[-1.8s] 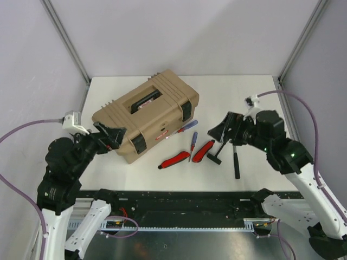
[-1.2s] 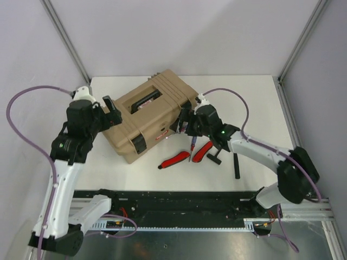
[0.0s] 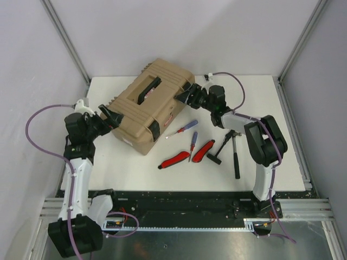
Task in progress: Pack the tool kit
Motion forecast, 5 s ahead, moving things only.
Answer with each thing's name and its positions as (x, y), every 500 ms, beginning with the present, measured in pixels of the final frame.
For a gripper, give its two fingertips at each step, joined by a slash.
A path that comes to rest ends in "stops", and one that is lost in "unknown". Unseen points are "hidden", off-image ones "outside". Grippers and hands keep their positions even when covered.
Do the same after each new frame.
tan plastic toolbox: (149, 106) (149, 106) (149, 106) (149, 105) (149, 105) (150, 105) (150, 105) (150, 105) (150, 105) (146, 102) (143, 99)
robot's left gripper: (108, 122)/(122, 115) (89, 115)/(104, 104) (95, 107)/(110, 98) (106, 109)/(119, 101) (113, 118)/(125, 112) (115, 120)/(126, 113) (103, 109)/(117, 100) (119, 113)/(134, 107) (123, 121)/(139, 116) (125, 118)/(141, 113) (133, 112)/(148, 108)
robot's right gripper: (176, 96)/(183, 99) (189, 89)/(201, 94) (171, 107)/(184, 109) (164, 114)/(173, 116) (170, 104)/(175, 108) (189, 101)/(196, 110) (177, 118)/(179, 128) (175, 122)/(174, 134) (174, 120)/(171, 134) (169, 114)/(167, 127) (170, 104)/(168, 117)

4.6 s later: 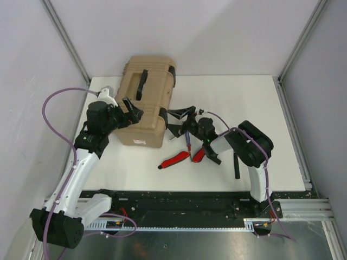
robot's left gripper: (126, 116)/(142, 112) (133, 111)/(149, 107) (138, 111)/(154, 108) (141, 111)/(157, 109) (141, 111)/(158, 110) (142, 111)/(158, 110) (146, 111)/(162, 111) stops
robot's right gripper: (168, 111)/(166, 123) (169, 104)/(168, 117) (170, 113)/(168, 125) (171, 114)/(169, 121) (171, 117)/(170, 120) (169, 111)/(167, 120) (167, 111)/(165, 119) (167, 110)/(166, 119) (167, 110)/(167, 118) (169, 110)/(171, 116) (175, 100)/(182, 108)

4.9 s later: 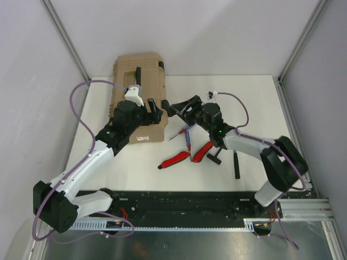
tan plastic toolbox: (139, 99) (139, 99) (139, 99) (139, 99) (142, 99) (145, 107) stops
robot's left gripper: (147, 113)/(162, 112) (140, 117)/(158, 116) (112, 94)/(130, 87) (133, 80)/(148, 77) (143, 80)/(144, 80) (148, 90)/(151, 91) (133, 81)/(152, 81) (116, 101)/(132, 93) (120, 97)/(135, 92) (123, 96)/(136, 93) (122, 96)/(135, 94)
robot's right gripper: (173, 105)/(178, 112) (179, 97)/(190, 104) (180, 93)/(191, 97) (188, 96)/(199, 99) (191, 97)/(202, 100) (188, 94)/(199, 101) (185, 90)/(187, 101) (187, 89)/(183, 100) (186, 84)/(181, 94) (186, 86)/(183, 93) (184, 88)/(180, 97)

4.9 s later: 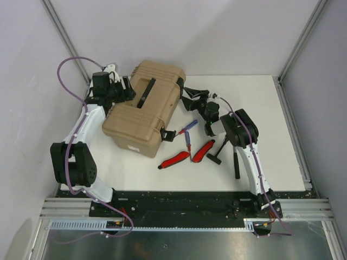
tan plastic toolbox: (145, 109) (145, 108) (145, 108) (145, 108) (145, 108) (146, 108) (148, 109) (150, 109) (150, 109) (150, 109) (152, 107)
robot's left gripper: (123, 96)/(135, 94) (122, 96)/(135, 94) (123, 96)/(136, 94) (124, 95)/(136, 94) (126, 95)/(137, 94) (126, 95)/(137, 94) (127, 96)/(139, 94) (127, 96)/(144, 94) (140, 88)/(158, 89) (150, 95)/(153, 95) (147, 91)/(150, 91)
robot's right gripper: (184, 88)/(181, 96) (181, 88)/(178, 95) (180, 87)/(178, 94) (180, 87)/(178, 94) (181, 87)/(181, 94) (186, 89)/(187, 91) (192, 86)/(201, 96) (190, 94)/(201, 100) (191, 101)/(201, 106) (192, 106)/(203, 111) (194, 102)/(204, 107)

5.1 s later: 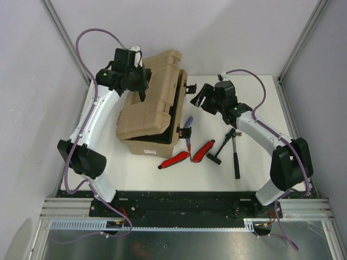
tan plastic toolbox: (153, 106) (152, 104) (145, 104) (137, 104) stops
black tool tray: (154, 116) (153, 116) (150, 117) (151, 117) (152, 117) (154, 117) (155, 117) (154, 116) (153, 113) (158, 90) (236, 88)
robot's left gripper: (144, 86)/(147, 86) (135, 82)/(137, 81) (112, 83)/(115, 82) (88, 98)/(95, 91) (72, 110)/(84, 96) (42, 86)/(56, 69) (81, 64)/(100, 59) (86, 63)/(105, 60) (85, 63)/(105, 60) (79, 65)/(100, 59) (76, 62)/(96, 56)
robot's right gripper: (192, 101)/(202, 106) (177, 109)/(188, 111) (171, 112)/(179, 112) (172, 111)/(179, 112) (173, 110)/(181, 111) (175, 77)/(191, 78) (151, 113)/(164, 109) (150, 119)/(158, 117) (151, 115)/(156, 114) (153, 93)/(159, 92) (234, 84)/(239, 86)

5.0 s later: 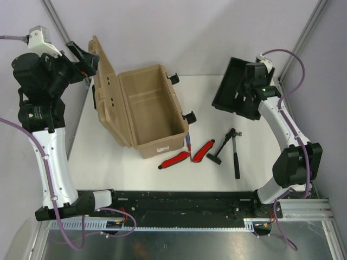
black tool tray: (243, 88) (256, 110) stops
black mallet: (222, 147) (222, 147) (222, 147) (222, 147) (222, 147) (221, 146) (217, 138) (201, 95) (155, 107) (154, 128) (153, 129)
robot's left gripper: (76, 62)/(97, 55) (78, 62)/(98, 55) (79, 61)/(99, 54) (79, 61)/(98, 54) (81, 66)/(99, 57) (81, 67)/(100, 58) (81, 67)/(100, 58) (86, 68)/(104, 59) (88, 68)/(106, 60) stops
robot's right gripper: (240, 88)/(244, 90) (255, 108)/(259, 111) (250, 108)/(259, 113) (228, 102)/(239, 107) (222, 133)/(230, 138) (223, 140)/(226, 142) (223, 134)/(223, 134) (205, 84)/(205, 85) (153, 104)/(153, 104) (150, 122)/(157, 119) (153, 101)/(165, 98)

